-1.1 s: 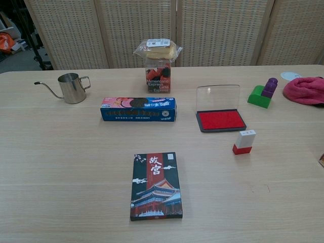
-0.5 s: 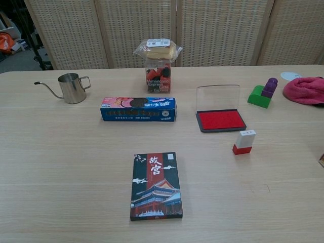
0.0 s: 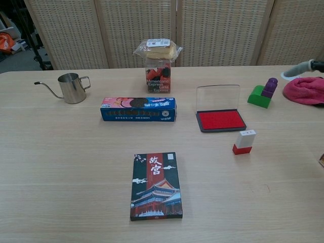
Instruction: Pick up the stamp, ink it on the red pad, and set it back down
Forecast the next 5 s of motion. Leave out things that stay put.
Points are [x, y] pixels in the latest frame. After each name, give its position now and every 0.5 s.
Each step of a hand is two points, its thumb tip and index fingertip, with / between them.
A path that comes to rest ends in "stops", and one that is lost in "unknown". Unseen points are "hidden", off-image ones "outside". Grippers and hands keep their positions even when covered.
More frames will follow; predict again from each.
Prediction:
white and red stamp: [244, 142] [244, 142] [244, 142] [244, 142] [244, 142] [244, 142] [244, 137] [240, 119] [228, 97] [223, 105] [221, 109]
robot hand: [323, 107]/[285, 75] [273, 132]/[251, 109] [263, 134]/[246, 115] [251, 140]/[234, 123] [253, 142]/[238, 127] [254, 144]/[244, 132] [253, 136]/[246, 127] [247, 113]/[242, 108] [235, 92]/[231, 86] [229, 101]/[226, 96] [227, 104]/[224, 100]

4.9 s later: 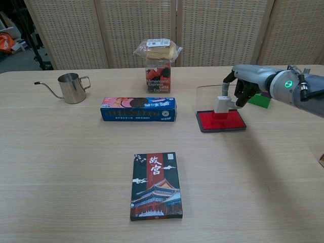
white and red stamp: [222, 108] [219, 114] [219, 115] [220, 108] [224, 88] [247, 126] [253, 134] [255, 137] [257, 139] [259, 139] [260, 140]
robot hand: [227, 103]/[225, 99] [225, 109]/[223, 105] [225, 112]/[222, 108] [226, 105]/[224, 100] [231, 84]/[228, 77] [254, 121]/[250, 115] [259, 130]/[255, 124] [261, 133]/[257, 128] [262, 132]/[256, 128] [264, 130]/[257, 128] [267, 133]/[252, 124]

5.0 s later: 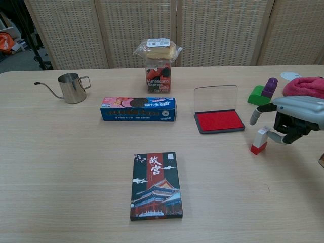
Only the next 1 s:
robot hand: [267, 133]/[252, 124] [272, 134]/[253, 120] [290, 132]/[268, 115]

